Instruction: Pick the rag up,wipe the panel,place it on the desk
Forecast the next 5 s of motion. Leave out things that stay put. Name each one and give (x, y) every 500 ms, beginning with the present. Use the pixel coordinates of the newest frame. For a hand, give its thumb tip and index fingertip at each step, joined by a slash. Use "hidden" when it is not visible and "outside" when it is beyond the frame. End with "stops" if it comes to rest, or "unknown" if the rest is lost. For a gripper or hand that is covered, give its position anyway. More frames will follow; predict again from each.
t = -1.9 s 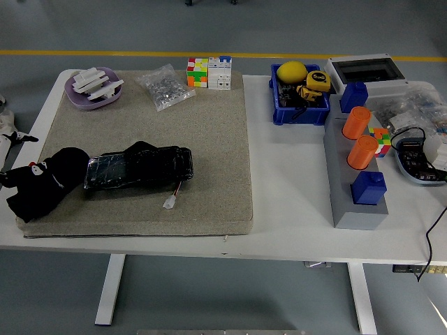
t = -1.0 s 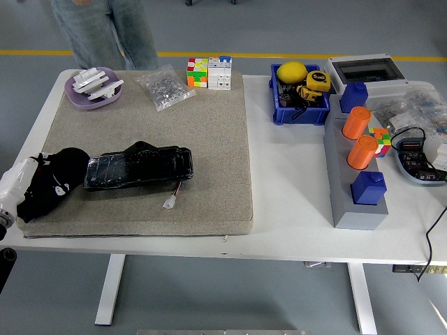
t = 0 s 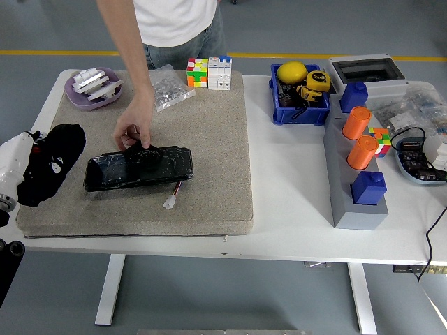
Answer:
black rag: (49, 164) (76, 168) (105, 171) (138, 169) (170, 169) (161, 168) (141, 167) (112, 167) (83, 168) (80, 168) (113, 166)
left robot hand: (66, 156)/(52, 138) (93, 162)/(79, 143) (122, 164)/(109, 144) (155, 164)/(144, 142) (187, 168)/(180, 144) (179, 167)/(171, 143) (158, 164)/(148, 141) (127, 162)/(114, 140) (96, 162)/(81, 142) (92, 163)/(78, 143) (127, 162)/(115, 140)

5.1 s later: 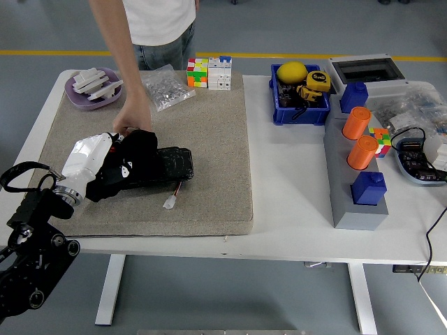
black rag: (122, 165) (155, 165) (174, 169) (156, 167) (132, 165) (103, 165) (78, 167) (101, 165) (145, 164) (176, 170) (171, 170)
left robot hand: (137, 161)/(125, 139) (172, 163)/(163, 139) (191, 168)/(184, 144) (173, 165)/(164, 142) (148, 161)/(137, 139) (116, 159)/(103, 138) (89, 163)/(75, 142) (115, 161)/(101, 140) (161, 161)/(152, 139) (193, 170)/(186, 147) (188, 170)/(181, 146)

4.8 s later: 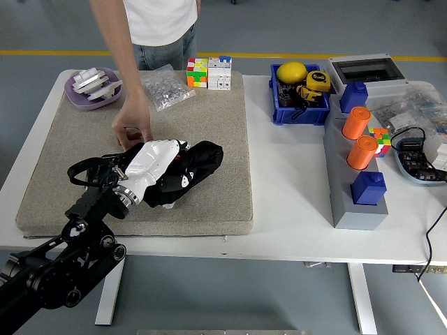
black rag: (182, 172) (156, 167) (127, 164) (96, 165) (68, 168) (48, 174) (49, 181) stops
left robot hand: (199, 172)/(193, 149) (173, 165)/(164, 143) (142, 160)/(131, 138) (109, 159)/(95, 138) (83, 162)/(68, 142) (66, 166)/(51, 149) (68, 175)/(53, 155) (71, 179)/(57, 153) (65, 173)/(48, 141) (48, 154)/(24, 122) (39, 147)/(11, 116)
human hand on the left: (149, 147)/(127, 151) (149, 147)/(127, 150) (150, 147)/(128, 149) (151, 147)/(128, 149) (147, 125)/(126, 134) (123, 64)/(107, 78) (38, 26)/(30, 31) outside outside outside outside

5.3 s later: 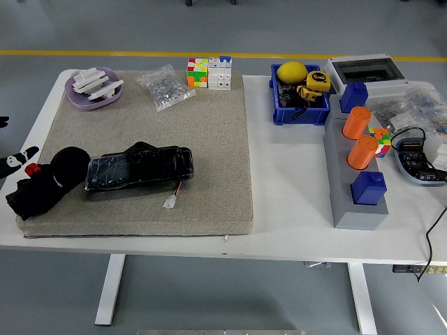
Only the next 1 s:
left robot hand: (38, 148)/(9, 118) (60, 142)/(35, 111) (72, 154)/(53, 122)

